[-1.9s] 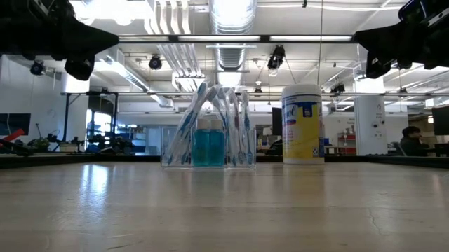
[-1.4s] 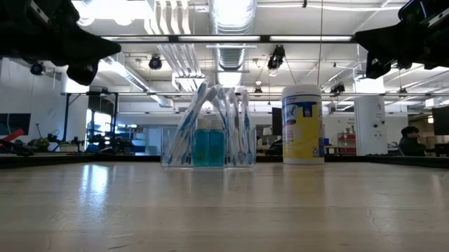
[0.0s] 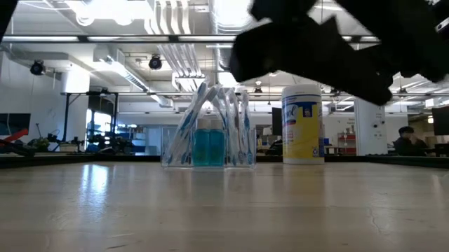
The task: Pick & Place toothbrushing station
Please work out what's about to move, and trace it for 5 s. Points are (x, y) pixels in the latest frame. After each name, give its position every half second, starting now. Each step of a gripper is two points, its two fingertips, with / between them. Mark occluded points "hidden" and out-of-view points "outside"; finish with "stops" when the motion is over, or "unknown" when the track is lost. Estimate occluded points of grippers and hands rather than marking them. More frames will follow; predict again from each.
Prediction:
wrapped blue and white toothbrush: hidden hidden hidden hidden (317, 83) (228, 45) (125, 8) (91, 12) (57, 15) (49, 19) (58, 17)
robot's left gripper: (377, 69)/(421, 39) (413, 152)/outside (421, 169)/outside (448, 198)/outside (435, 165)/(438, 164) outside outside outside outside outside outside
robot's right gripper: (354, 54)/(354, 54) (360, 56)/(360, 57) (360, 52)/(360, 53) (360, 52)/(360, 52) (360, 34)/(359, 34) (361, 9)/(361, 9) (357, 15)/(357, 15) (345, 34)/(345, 34) (342, 48)/(342, 48) stops

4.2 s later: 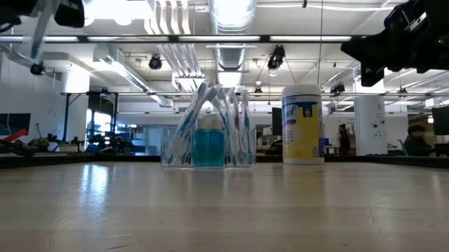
wrapped blue and white toothbrush: (44, 17) (52, 19) (64, 18) (86, 21) (121, 26) (156, 31) (179, 46) (181, 78) (184, 109) (181, 123) (180, 125)
robot's left gripper: outside outside outside outside (106, 8)/(106, 8) outside (192, 33)/(192, 33) (204, 77)/(204, 77) (195, 94)/(195, 94) (185, 108)/(185, 108) (184, 112)/(184, 112)

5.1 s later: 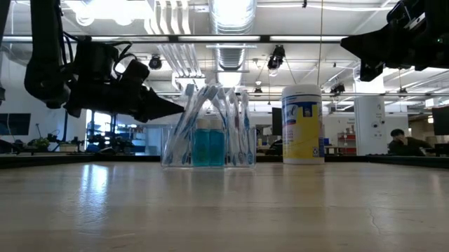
robot's left gripper: (184, 109)/(184, 109) (182, 96)/(180, 94) (168, 44)/(163, 37) outside (272, 19)/(270, 16) (276, 37)/(274, 34) (171, 15)/(169, 13) (123, 3)/(122, 2) (121, 6)/(119, 4) stops
robot's right gripper: (341, 43)/(340, 43) (341, 43)/(340, 43) (340, 43)/(340, 43) (340, 43)/(340, 43) (340, 44)/(340, 44) (341, 31)/(341, 31) (331, 25)/(331, 25) (396, 27)/(395, 27) outside outside outside

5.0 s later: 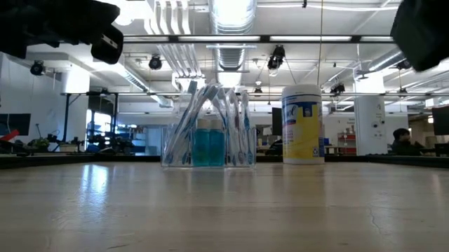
wrapped toothbrush with dark tip: hidden (420, 188) (359, 143) (297, 97) (236, 52) (230, 51) (230, 45) (229, 37) (203, 28) (173, 20) (129, 13)
robot's left gripper: (118, 5)/(117, 4) (117, 9)/(116, 8) (117, 15)/(116, 14) (127, 31)/(123, 25) (169, 24)/outside (212, 51)/(203, 19) (217, 67)/(213, 43) (214, 60)/(213, 56) (217, 60)/(216, 58) (177, 33)/(177, 31) (132, 12)/(130, 10)
robot's right gripper: outside outside (327, 153)/(324, 152) (256, 82)/(254, 81) (235, 54)/(234, 53) (232, 55)/(230, 54) (225, 49)/(224, 47) (224, 49)/(223, 47) outside outside outside

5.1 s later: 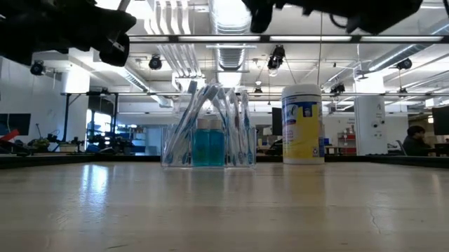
wrapped toothbrush with dark tip: (121, 12) (136, 14) (138, 14) (136, 13) (172, 16) (234, 21) (291, 35) (289, 46) (254, 76) (241, 117) (243, 119)
robot's left gripper: (133, 13)/(131, 11) (147, 19)/(146, 18) (149, 20)/(148, 18) (150, 17)/(148, 15) (147, 21)/(137, 11) (130, 14)/outside (103, 17)/(102, 16) (94, 20)/(93, 19) (100, 27)/(99, 26) (100, 37)/(98, 35) (100, 36)/(98, 35)
robot's right gripper: outside outside outside outside outside outside outside (292, 35)/(292, 36) (245, 70)/(246, 70) (233, 103)/(234, 103) (228, 102)/(236, 104)

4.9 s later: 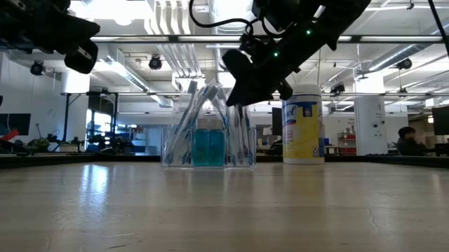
robot's left gripper: (99, 36)/(99, 36) (100, 35)/(99, 33) (101, 18)/(101, 18) (89, 15)/(89, 15) (88, 11)/(88, 11) (89, 31)/(89, 31) (93, 45)/(92, 45) (97, 54)/(96, 54) stops
robot's right gripper: (229, 104)/(235, 105) (235, 78)/(246, 81) (269, 30)/(271, 36) (319, 23)/(319, 23) (345, 26)/(345, 26) (350, 47)/(350, 47) stops

